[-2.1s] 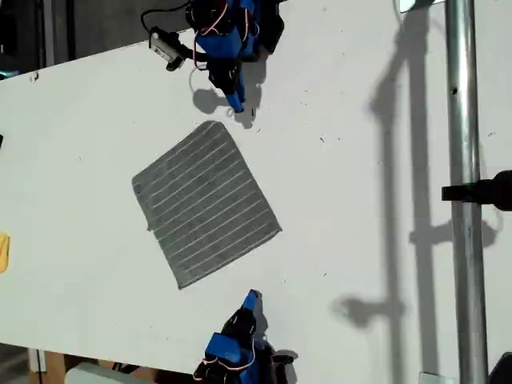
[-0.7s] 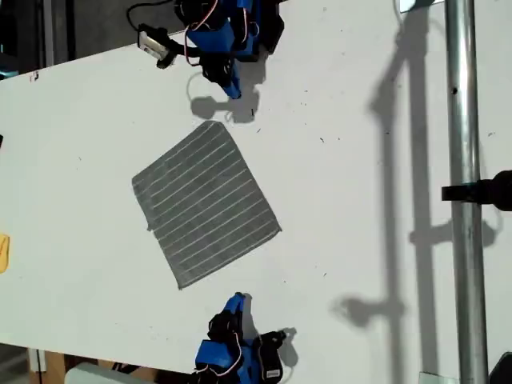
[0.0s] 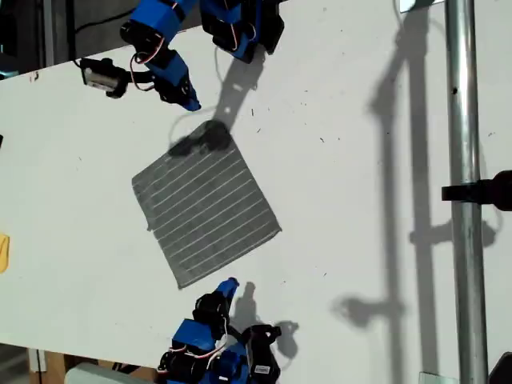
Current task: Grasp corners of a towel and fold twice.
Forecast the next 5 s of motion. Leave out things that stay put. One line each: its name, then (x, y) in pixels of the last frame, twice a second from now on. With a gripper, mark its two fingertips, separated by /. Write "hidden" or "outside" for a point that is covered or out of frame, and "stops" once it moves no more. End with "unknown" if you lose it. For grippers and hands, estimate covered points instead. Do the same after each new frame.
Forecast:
robot's left gripper: (233, 279)/(233, 279) (235, 264)/(235, 264) (237, 264)/(237, 264) (237, 264)/(237, 264) (238, 266)/(238, 266) (239, 268)/(239, 268) (238, 269)/(238, 269) (236, 262)/(241, 247) (241, 244)/(249, 227) (243, 226)/(251, 209) (249, 221)/(257, 204)
robot's right gripper: (193, 109)/(193, 109) (174, 119)/(173, 114) (172, 111)/(166, 85) (184, 115)/(175, 89) (204, 117)/(193, 94) (210, 120)/(200, 99) (209, 127)/(206, 123) (209, 128)/(209, 128) stops

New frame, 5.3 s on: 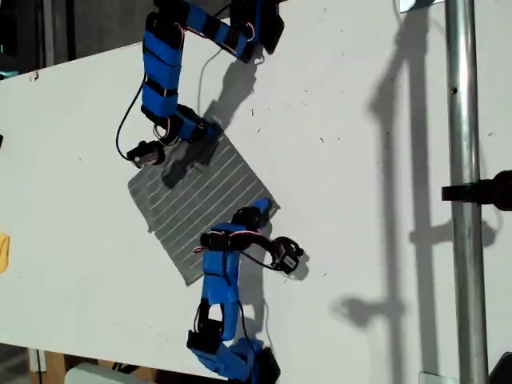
grey striped towel: (204, 200) (205, 201) (203, 206) (202, 209) (201, 212) (202, 209) (201, 209) (199, 211) stops
robot's left gripper: (260, 217)/(266, 202) (268, 217)/(275, 201) (266, 230)/(268, 227) (266, 233)/(266, 232) (267, 243)/(268, 241) (260, 244)/(269, 224) (266, 236)/(273, 218) (264, 234)/(264, 233) (263, 241)/(263, 240) (258, 248)/(267, 226) (261, 240)/(270, 221)

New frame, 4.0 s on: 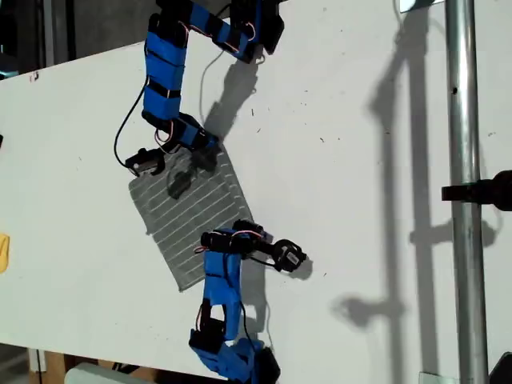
grey striped towel: (198, 213) (197, 212) (197, 212) (196, 213) (213, 218) (253, 214) (239, 214) (212, 214) (214, 213) (216, 212) (218, 210)
robot's left gripper: (263, 241)/(263, 240) (258, 248)/(267, 226) (261, 240)/(270, 221) (258, 239)/(258, 238) (266, 264)/(267, 263) (296, 288)/(297, 288) (256, 283)/(256, 282) (199, 283)/(199, 282) (220, 279)/(220, 278) (232, 282)/(232, 281) (234, 292)/(235, 275)
robot's right gripper: (210, 139)/(210, 139) (210, 137)/(210, 137) (209, 136)/(209, 136) (209, 137)/(209, 137) (241, 144)/(241, 143) (289, 141)/(289, 141) (245, 146)/(244, 146) (180, 149)/(180, 149) (206, 145)/(206, 145) (224, 149)/(224, 148) (223, 139)/(219, 130)

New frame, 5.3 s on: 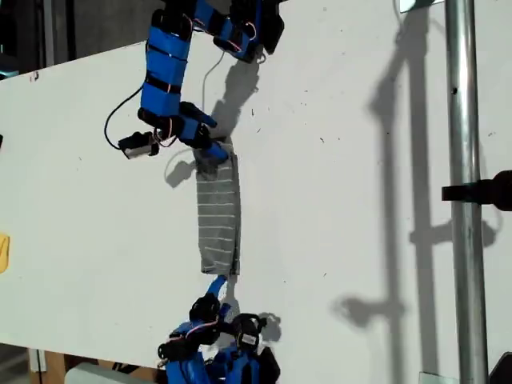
grey striped towel: (218, 208) (221, 207) (222, 206) (222, 206) (222, 207) (222, 211) (226, 193) (236, 165) (240, 155) stops
robot's left gripper: (227, 305)/(227, 285) (230, 301)/(227, 295) (250, 297)/(250, 297) (252, 297)/(252, 297) (252, 297)/(252, 297) (252, 297)/(252, 297) (252, 297)/(252, 297) (252, 297)/(252, 296) (252, 297)/(252, 296) (252, 296)/(252, 295) (261, 298)/(264, 296)
robot's right gripper: (216, 125)/(207, 101) (216, 93)/(219, 66) (230, 96)/(239, 73) (225, 94)/(234, 68) (209, 118)/(211, 90) (211, 135)/(214, 114) (212, 152)/(212, 151) (217, 118)/(217, 118) (220, 163)/(219, 155) (139, 166)/(141, 144) (194, 112)/(194, 112)

